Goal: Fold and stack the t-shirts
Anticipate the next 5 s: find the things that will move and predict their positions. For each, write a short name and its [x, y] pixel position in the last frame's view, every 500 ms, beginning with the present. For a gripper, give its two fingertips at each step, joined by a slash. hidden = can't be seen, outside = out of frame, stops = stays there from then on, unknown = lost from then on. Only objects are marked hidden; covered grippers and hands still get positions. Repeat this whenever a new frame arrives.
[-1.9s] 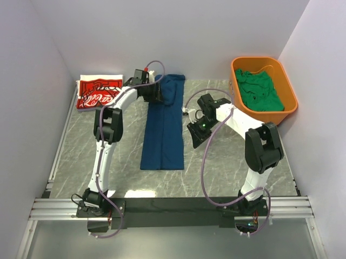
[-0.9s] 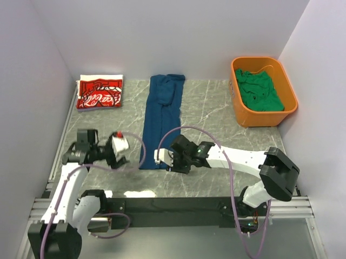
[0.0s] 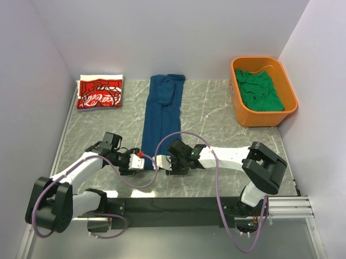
blue t-shirt with cartoon print: [163, 122] [163, 122] [162, 123] [161, 132] [161, 133] [161, 133] [161, 134] [163, 132] [164, 125] [164, 121] [164, 121]
robot's left gripper: [140, 160]/[138, 172] [145, 164]/[144, 167] [144, 165]/[144, 165] [142, 174]/[142, 174] [141, 177]/[141, 177] [141, 178]/[141, 178] [141, 177]/[141, 177] [143, 169]/[143, 169] [147, 142]/[147, 142] [147, 124]/[147, 124] [146, 116]/[146, 122]
robot's right gripper: [177, 172]/[176, 167] [176, 169]/[176, 169] [180, 168]/[180, 168] [179, 180]/[179, 178] [176, 188]/[175, 175] [173, 187]/[172, 180] [177, 183]/[177, 183] [182, 174]/[182, 174] [180, 147]/[180, 147] [179, 130]/[179, 130] [179, 129]/[182, 122]

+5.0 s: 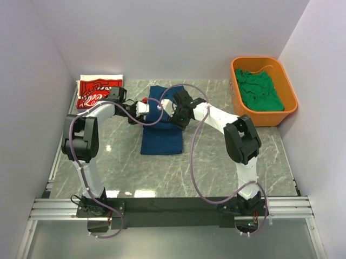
blue t-shirt with cartoon print: [164, 121] [164, 121] [164, 121] [164, 121] [164, 126] [164, 144] [165, 145] [164, 143] [164, 151] [163, 169] [163, 169]
robot's left gripper: [146, 115]/[146, 121] [139, 130]/[140, 138] [142, 149]/[141, 158] [144, 150]/[143, 157] [144, 154]/[144, 154] [140, 172]/[140, 172] [143, 137]/[143, 137] [149, 120]/[149, 120] [146, 144]/[146, 144] [141, 135]/[142, 140] [160, 142]/[158, 149]
robot's right gripper: [179, 128]/[182, 121] [179, 134]/[180, 131] [176, 159]/[178, 151] [175, 154]/[176, 150] [179, 156]/[179, 156] [184, 171]/[184, 171] [183, 140]/[183, 140] [180, 129]/[180, 129] [182, 146]/[182, 146] [177, 136]/[178, 135] [166, 140]/[168, 140]

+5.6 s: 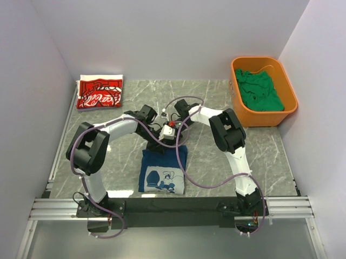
blue t-shirt with cartoon print: [163, 169] [164, 167] [164, 164] [164, 161] [164, 160] [165, 159] [168, 152] [169, 148] [169, 146] [170, 142] [170, 143]
robot's left gripper: [165, 151]/[164, 154] [166, 149]/[166, 149] [167, 143]/[167, 143] [168, 139]/[168, 139] [161, 121]/[162, 126] [156, 138]/[158, 139] [157, 129]/[159, 128] [155, 124]/[157, 123] [159, 138]/[162, 136] [160, 142]/[162, 141] [153, 151]/[156, 149]
robot's right gripper: [164, 148]/[165, 148] [163, 151]/[164, 151] [163, 151]/[164, 151] [163, 149]/[164, 149] [181, 126]/[183, 126] [170, 153]/[171, 153] [178, 131]/[179, 131] [176, 131]/[180, 131] [173, 143]/[176, 145] [171, 150]/[174, 151] [177, 161]/[179, 162]

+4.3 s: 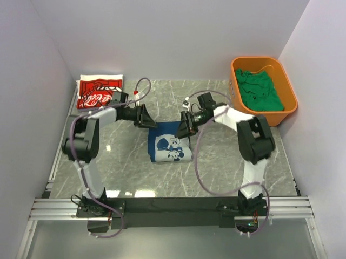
blue t-shirt with cartoon print: [170, 142] [170, 143] [170, 143] [170, 142] [170, 142] [170, 142] [170, 140] [168, 139] [164, 133] [141, 101] [127, 80]
robot's left gripper: [156, 127]/[157, 126] [158, 158]/[160, 156] [143, 135]/[146, 135] [94, 101]/[106, 96] [94, 114]/[106, 108] [120, 138]/[130, 130] [144, 141]/[152, 131] [154, 142]/[161, 133] [160, 129]/[160, 129] [138, 91]/[138, 91] [122, 74]/[123, 74]
robot's right gripper: [174, 137]/[177, 138] [175, 161]/[177, 162] [178, 148]/[181, 147] [151, 157]/[154, 151] [153, 162]/[155, 158] [155, 155]/[155, 155] [154, 145]/[154, 145] [151, 141]/[151, 141] [150, 141]/[152, 138] [172, 126]/[184, 116] [180, 130]/[192, 120]

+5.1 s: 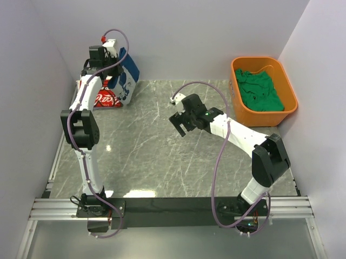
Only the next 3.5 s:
blue t-shirt with cartoon print: [124, 77] [117, 81] [109, 85] [104, 89] [96, 88] [92, 89] stops
robot's left gripper: [122, 70]/[123, 70] [116, 73]/[116, 73] [102, 78]/[102, 78] [94, 86]/[95, 86] [84, 85]/[84, 85] [74, 84]/[85, 83] [42, 63]/[62, 63] [110, 77]/[127, 81]
robot's right gripper: [180, 130]/[192, 120] [179, 131]/[191, 120] [178, 131]/[190, 121] [178, 133]/[190, 123] [178, 133]/[190, 122] [178, 133]/[189, 122] [183, 129]/[196, 118] [220, 110]/[237, 105]

